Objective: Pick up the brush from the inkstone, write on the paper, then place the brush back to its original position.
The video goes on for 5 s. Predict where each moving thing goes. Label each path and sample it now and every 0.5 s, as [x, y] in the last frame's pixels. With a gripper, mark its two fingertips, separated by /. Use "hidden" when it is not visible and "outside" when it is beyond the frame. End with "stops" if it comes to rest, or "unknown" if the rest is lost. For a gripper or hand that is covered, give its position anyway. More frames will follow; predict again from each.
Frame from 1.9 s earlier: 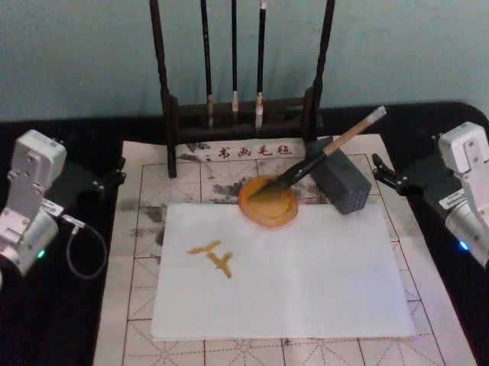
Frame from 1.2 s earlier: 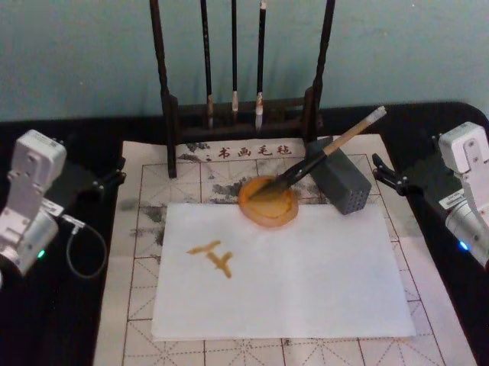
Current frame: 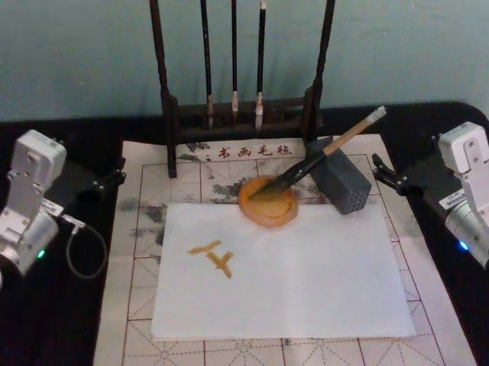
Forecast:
robot's right gripper: [376, 155]/[421, 131] [376, 155]/[421, 131] [373, 157]/[417, 136] [364, 149]/[402, 143] [356, 135]/[385, 146] [345, 125]/[371, 143] [343, 115]/[367, 135] [338, 115]/[361, 134] [338, 114]/[361, 135] [338, 114]/[361, 134] [342, 118]/[356, 130]

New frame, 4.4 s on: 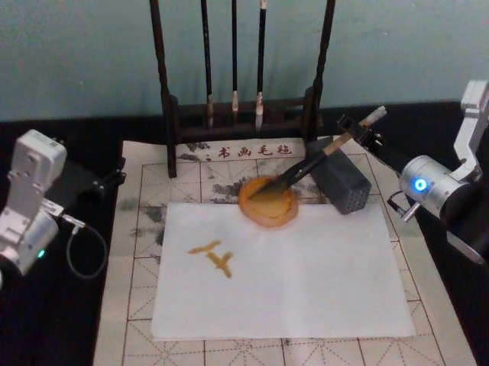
large calligraphy brush with wooden handle: [314, 159] [314, 158] [315, 158] [315, 158] [319, 151] [320, 143] [324, 134] [331, 127] [331, 122] [312, 141] [289, 164]
robot's right gripper: [338, 114]/[361, 135] [341, 117]/[356, 130] [348, 123]/[352, 127] [348, 123]/[353, 127] [349, 117]/[354, 121] [345, 100]/[351, 102] [347, 93]/[354, 94] [355, 86]/[362, 87] [356, 74]/[363, 75] [325, 97]/[332, 94] [297, 126]/[303, 121]

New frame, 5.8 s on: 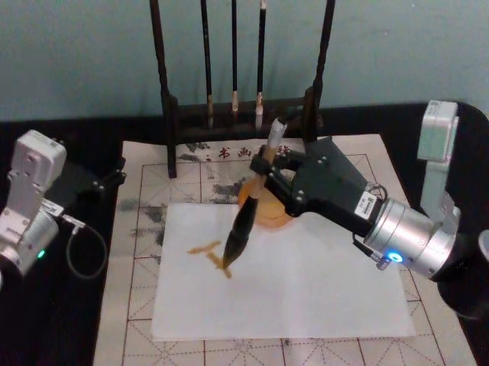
large calligraphy brush with wooden handle: [251, 199] [243, 201] [235, 203] [226, 204] [225, 207] [230, 213] [238, 213] [246, 214] [260, 193] [290, 146] [308, 130]
robot's right gripper: [256, 157]/[262, 150] [238, 163]/[244, 155] [228, 164]/[234, 156] [225, 167]/[231, 159] [224, 169]/[230, 161] [228, 176]/[234, 168] [237, 181]/[243, 173] [245, 187]/[251, 178] [263, 158]/[269, 150] [308, 89]/[314, 86] [328, 82]/[335, 83]

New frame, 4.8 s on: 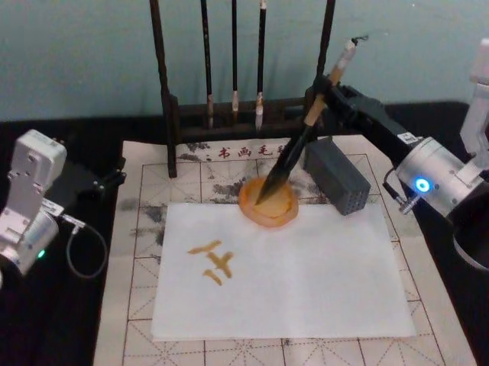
large calligraphy brush with wooden handle: [305, 129] [311, 130] [310, 132] [309, 138] [308, 143] [308, 148] [308, 150] [308, 150] [309, 153] [311, 155] [313, 157]
robot's right gripper: [323, 78]/[329, 78] [332, 83]/[338, 85] [331, 86]/[337, 89] [329, 93]/[335, 97] [333, 101]/[339, 105] [333, 106]/[339, 110] [334, 108]/[340, 113] [334, 108]/[340, 113] [327, 102]/[344, 116] [322, 99]/[349, 121] [325, 102]/[352, 124]

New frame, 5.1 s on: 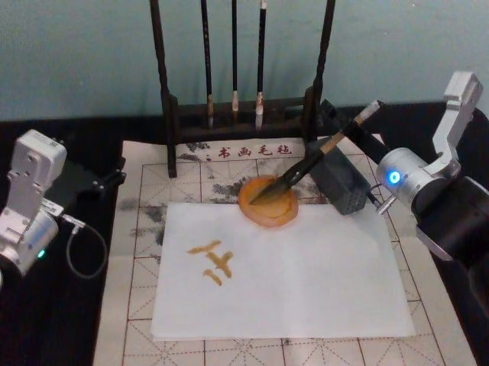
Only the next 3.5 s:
robot's right gripper: [326, 104]/[353, 126] [334, 109]/[361, 131] [348, 116]/[374, 139] [358, 132]/[389, 149] [352, 154]/[394, 155] [337, 172]/[382, 161] stops

